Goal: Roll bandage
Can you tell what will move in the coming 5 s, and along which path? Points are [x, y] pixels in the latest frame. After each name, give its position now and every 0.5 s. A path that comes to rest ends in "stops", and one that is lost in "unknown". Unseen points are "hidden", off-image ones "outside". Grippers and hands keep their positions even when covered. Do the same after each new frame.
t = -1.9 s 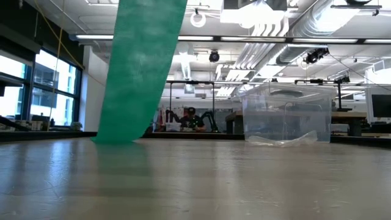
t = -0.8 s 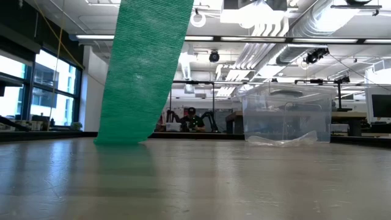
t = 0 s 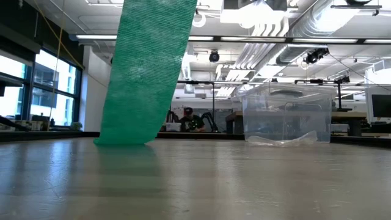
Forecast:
green bandage: [147, 67] [155, 70] [163, 72] [162, 72] [156, 69] [153, 68] [156, 69] [159, 71] [166, 75] [170, 80] [149, 71]

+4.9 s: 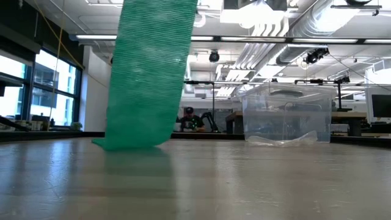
green bandage: [149, 71] [151, 74] [151, 73] [151, 71] [165, 69] [187, 71] [225, 94] [273, 129] [320, 164] [326, 162] [292, 142]

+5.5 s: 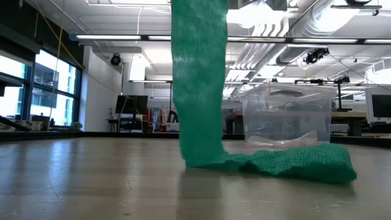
green bandage: [225, 113] [225, 110] [226, 109] [234, 110] [240, 110] [233, 109] [225, 109] [227, 108] [227, 108] [226, 108] [224, 109]

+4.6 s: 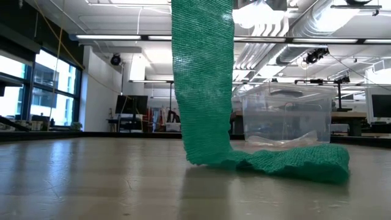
green bandage: [226, 108] [224, 109] [224, 109] [226, 109] [229, 110] [231, 111] [241, 104] [256, 112] [250, 115] [268, 114] [311, 110]

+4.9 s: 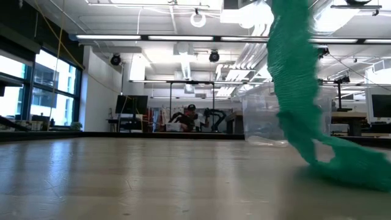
green bandage: [312, 110] [307, 111] [302, 112] [305, 110] [318, 102] [333, 101] [350, 98] [356, 94] [352, 94] [335, 88] [295, 86]

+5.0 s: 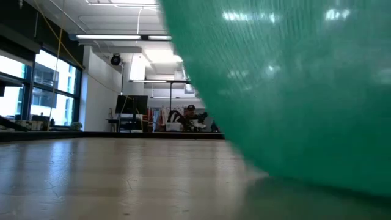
green bandage: [295, 86] [264, 106] [252, 114] [252, 115] [255, 114] [253, 111] [256, 112] [254, 113] [252, 113] [250, 113] [246, 112]

